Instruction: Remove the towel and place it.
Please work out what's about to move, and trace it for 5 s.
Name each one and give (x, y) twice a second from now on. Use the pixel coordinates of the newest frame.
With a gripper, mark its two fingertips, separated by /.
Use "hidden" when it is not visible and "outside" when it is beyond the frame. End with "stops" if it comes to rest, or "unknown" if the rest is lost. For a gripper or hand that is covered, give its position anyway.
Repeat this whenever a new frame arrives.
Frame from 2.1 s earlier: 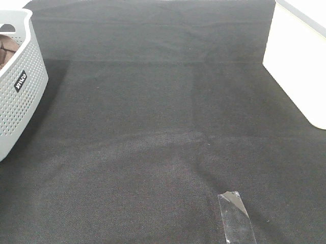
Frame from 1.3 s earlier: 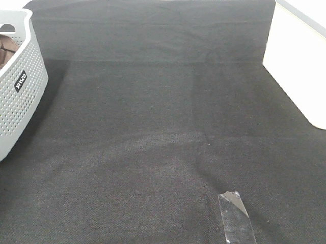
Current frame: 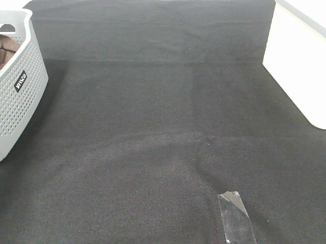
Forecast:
brown towel: (6, 50) (6, 49) (6, 48) (28, 41) (72, 48) (92, 48) (98, 48) (102, 55) (103, 62) (114, 54) (159, 78)
right gripper: outside outside outside (271, 61)/(295, 25) (215, 59)/(227, 36) (155, 66)/(175, 41) (124, 88)/(146, 64) (123, 88)/(133, 78) (126, 89)/(129, 86) (150, 65)/(152, 62) outside

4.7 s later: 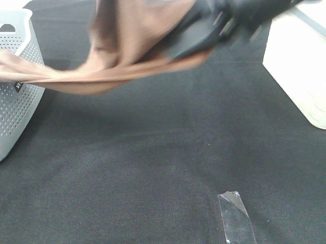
brown towel: (120, 50) (166, 81) (160, 64) (157, 44) (155, 39) (154, 36) (157, 36) (175, 40) (186, 40) (182, 41) (171, 68)

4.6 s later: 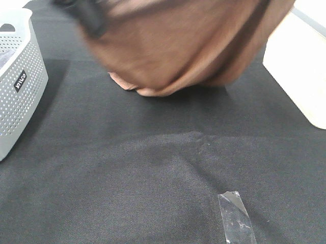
brown towel: (181, 41) (168, 74) (155, 108) (161, 156) (162, 167) (162, 179) (160, 177) (159, 176) (159, 176) (160, 176) (161, 176)
left gripper: (97, 35)/(101, 32) outside outside outside outside outside outside outside outside outside (79, 243)/(97, 243)
right gripper: outside outside (296, 91)/(294, 86) (306, 194)/(304, 190) (308, 221)/(307, 217) (321, 243)/(323, 241) outside outside outside outside (252, 225)/(298, 221)

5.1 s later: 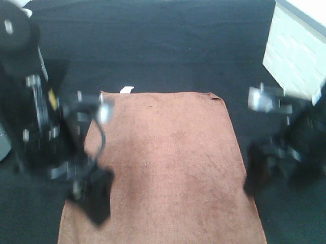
brown towel: (161, 176) (161, 176) (161, 176) (161, 176) (161, 176) (162, 176) (162, 176) (163, 175) (165, 162) (167, 152) (168, 147)
left gripper: (69, 203)/(100, 224) (31, 128)/(77, 136) (51, 111)/(93, 114) (75, 100)/(111, 99) (83, 105)/(116, 104) (101, 106)/(123, 106) (114, 107)/(119, 108) (117, 106)/(120, 106) (116, 76)/(119, 77) (118, 57)/(121, 58) (120, 46)/(123, 46)
right gripper: (248, 195)/(296, 188) (252, 99)/(295, 106) (235, 95)/(272, 102) (216, 98)/(248, 104) (213, 104)/(242, 109) (206, 101)/(227, 103) (210, 100)/(215, 101) (212, 97)/(215, 97) (214, 61)/(217, 61) (218, 43)/(221, 43) (221, 38)/(224, 38)

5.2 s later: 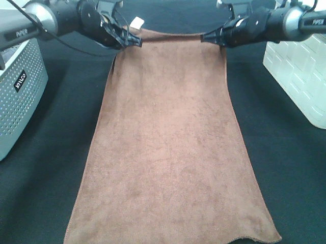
brown towel: (168, 148) (169, 155) (169, 158) (169, 160) stops
left gripper: (120, 48)/(123, 48) (121, 66)/(124, 66) (121, 69)/(124, 69) (119, 69)/(129, 69) (116, 73)/(128, 73) (113, 78)/(124, 78) (111, 60)/(124, 60) (94, 34)/(114, 35) (64, 14)/(94, 18) outside outside
right gripper: (220, 46)/(223, 46) (216, 58)/(219, 58) (217, 60)/(221, 60) (214, 60)/(221, 61) (213, 60)/(221, 61) (213, 60)/(221, 61) (214, 43)/(224, 44) (214, 29)/(226, 30) outside outside outside

